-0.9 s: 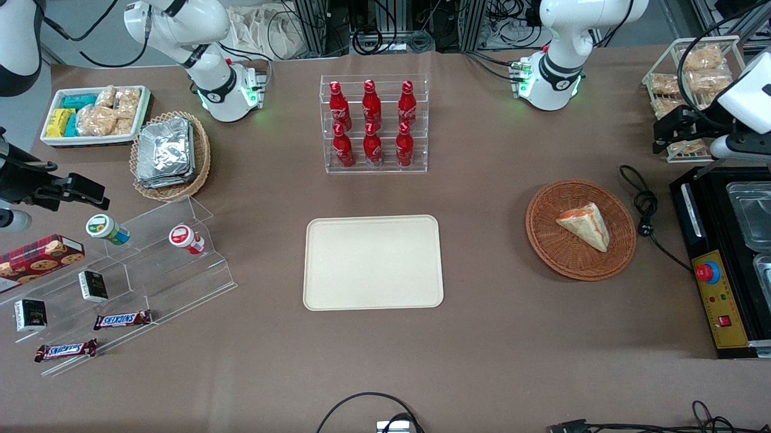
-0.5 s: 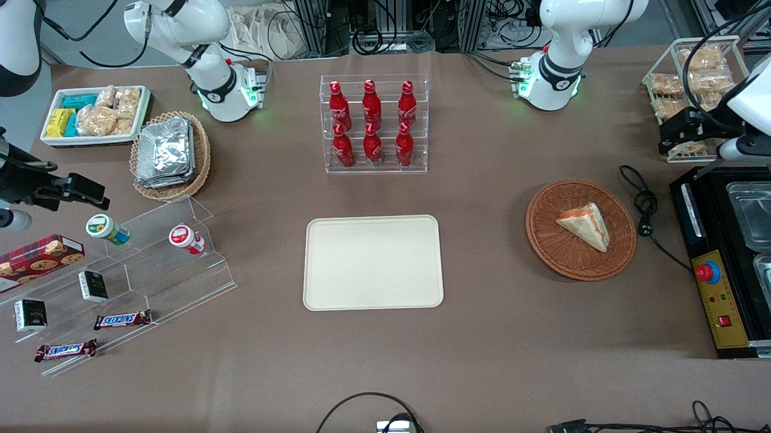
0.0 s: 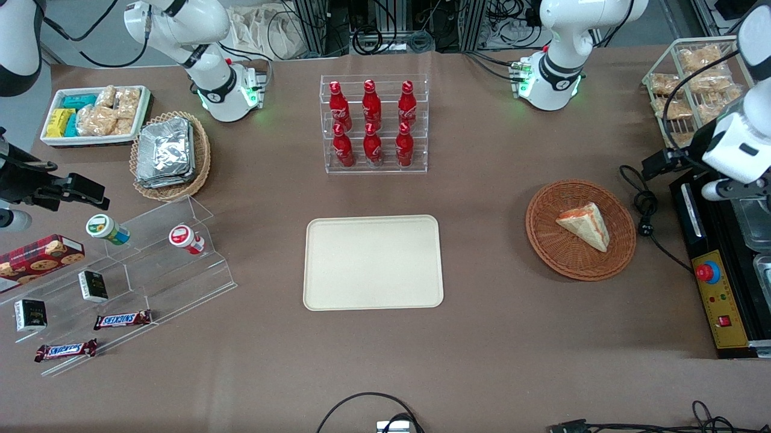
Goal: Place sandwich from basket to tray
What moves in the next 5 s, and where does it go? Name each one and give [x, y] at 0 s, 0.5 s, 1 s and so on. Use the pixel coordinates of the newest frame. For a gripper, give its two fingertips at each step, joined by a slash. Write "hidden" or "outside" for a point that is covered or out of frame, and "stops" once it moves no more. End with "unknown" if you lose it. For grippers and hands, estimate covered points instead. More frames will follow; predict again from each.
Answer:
triangular sandwich: [585, 225] [585, 225] [585, 225] [585, 225] [585, 225] [585, 225] [584, 228] [590, 221] [585, 215] [547, 216] [499, 220]
gripper: [646, 176]/[692, 170] [624, 194]/[660, 179] [609, 205]/[638, 186] [599, 217]/[621, 196] [588, 229]/[605, 206] [581, 233]/[596, 210] [574, 230]/[583, 217] [577, 222]/[584, 215] [584, 203]/[591, 200] [543, 201]/[553, 200] [491, 200]/[503, 201]

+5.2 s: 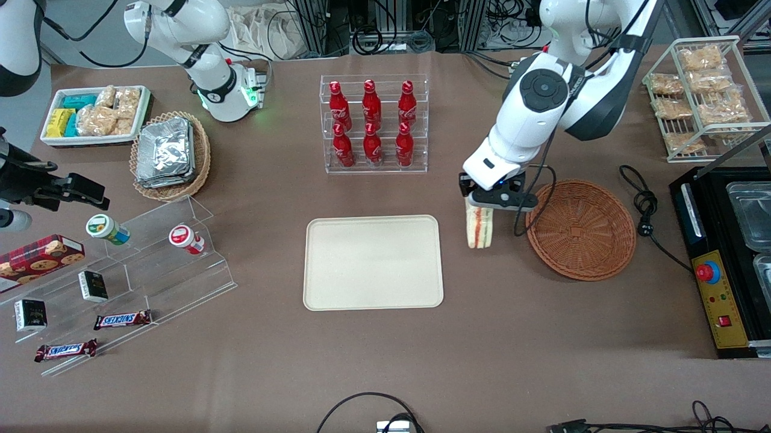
triangular sandwich: [478, 223] [453, 239] [428, 255] [419, 258] stops
gripper: [475, 202]/[486, 203] [439, 214]/[449, 216] [423, 237]/[433, 238] [407, 238]/[417, 239] [411, 242]/[421, 244] [405, 241]/[426, 244] [397, 245]/[430, 248] [412, 261]/[449, 256] [469, 277]/[507, 263] [518, 278]/[557, 259] [551, 264]/[594, 249]

